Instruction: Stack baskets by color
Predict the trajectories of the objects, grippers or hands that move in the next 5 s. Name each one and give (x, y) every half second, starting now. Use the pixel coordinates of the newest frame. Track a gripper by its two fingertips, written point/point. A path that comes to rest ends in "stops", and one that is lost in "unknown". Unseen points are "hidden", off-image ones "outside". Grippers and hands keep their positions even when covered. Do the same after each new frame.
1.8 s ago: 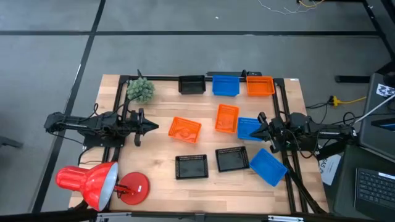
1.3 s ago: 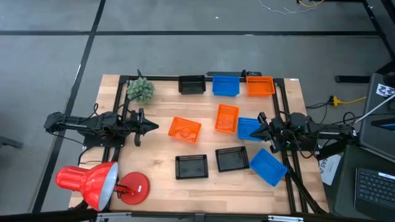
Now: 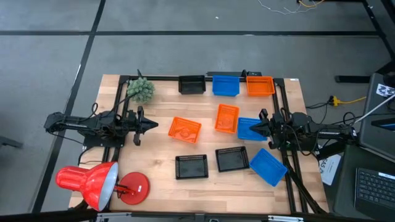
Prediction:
robot's left gripper: (158, 124)/(158, 124) (158, 122)/(158, 123) (157, 118)/(157, 119) stops
robot's right gripper: (250, 128)/(250, 128) (247, 128)/(247, 128) (247, 129)/(247, 128) (259, 120)/(259, 119) (255, 110)/(257, 102) (255, 116)/(258, 110) (258, 114)/(261, 109) (256, 118)/(257, 112) (253, 121)/(254, 116) (253, 126)/(253, 121) (254, 122)/(254, 122)

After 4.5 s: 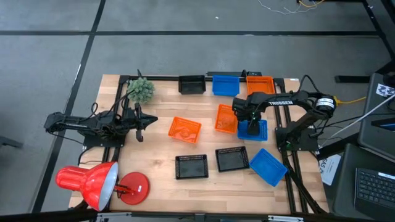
blue plastic basket: (252, 129) (254, 129) (260, 120) (225, 80) (225, 64) (230, 73) (230, 80) (229, 82) (228, 84) stops
robot's right gripper: (253, 126)/(253, 121) (254, 122)/(254, 122) (263, 111)/(263, 111) (230, 68)/(230, 68) (228, 53)/(228, 53) (231, 67)/(231, 67) (232, 74)/(232, 74) (231, 77)/(231, 74) (239, 76)/(241, 73) (244, 96)/(246, 93) (247, 126)/(246, 124)

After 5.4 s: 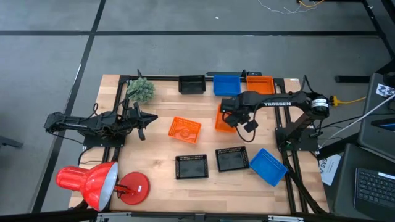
orange plastic basket: (226, 118) (226, 118) (227, 118) (229, 117) (225, 118) (226, 117) (239, 110) (260, 98) (264, 75) (263, 78) (262, 80)
robot's right gripper: (240, 119)/(238, 116) (238, 121)/(235, 119) (239, 123)/(236, 120) (238, 125)/(235, 123) (238, 123)/(235, 121) (229, 124)/(229, 124) (236, 125)/(236, 125) (260, 108)/(260, 108) (261, 85)/(261, 85) (261, 91)/(261, 90) (261, 90)/(261, 89)

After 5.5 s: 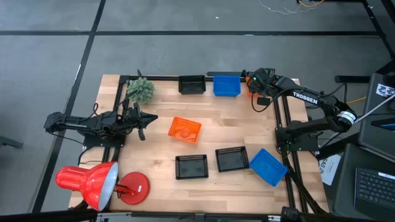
robot's right gripper: (263, 87)/(264, 83) (261, 90)/(262, 86) (260, 89)/(261, 86) (262, 86)/(262, 86) (262, 88)/(263, 86) (261, 90)/(261, 88) (261, 87)/(261, 86) (261, 92)/(263, 86) (249, 119)/(252, 116) (264, 156)/(267, 153) (261, 163)/(261, 163)

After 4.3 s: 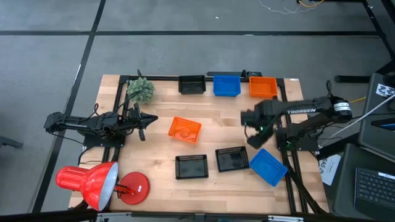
blue plastic basket: (268, 167) (268, 167) (258, 154) (246, 122) (244, 122) (244, 122) (244, 122) (244, 122) (246, 122) (251, 123) (252, 123)
orange plastic basket: (185, 130) (185, 130) (185, 130) (185, 130) (185, 130) (185, 130) (185, 130) (185, 130) (207, 124) (217, 120) (219, 119)
robot's left gripper: (158, 117)/(158, 117) (158, 117)/(158, 117) (158, 117)/(158, 117) (158, 117)/(158, 117) (156, 115)/(156, 115) (170, 122)/(170, 122) (184, 121)/(184, 125) (158, 130)/(159, 134) (197, 120)/(198, 123) (174, 124)/(175, 128) (161, 116)/(163, 120)
robot's right gripper: (263, 144)/(266, 141) (264, 161)/(264, 161) (254, 143)/(254, 143) (232, 108)/(232, 108) (219, 130)/(219, 130) (230, 120)/(230, 120) (259, 116)/(259, 116) (261, 122)/(261, 122) (257, 124)/(257, 124) (254, 125)/(255, 123) (247, 120)/(251, 114)

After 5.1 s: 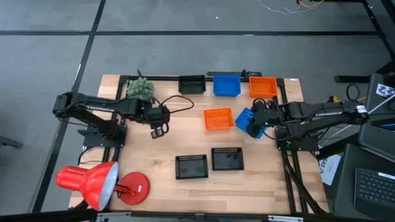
blue plastic basket: (252, 123) (252, 123) (252, 123) (247, 112) (239, 92) (232, 76) (230, 78) (228, 81) (227, 84) stops
robot's right gripper: (247, 120)/(252, 115) (247, 133)/(251, 129) (247, 134)/(251, 130) (247, 135)/(250, 131) (249, 123)/(249, 123) (229, 85)/(229, 85) (231, 87)/(231, 87) (230, 90)/(230, 89) (228, 89)/(228, 86) (228, 91)/(228, 87) (235, 105)/(236, 99)

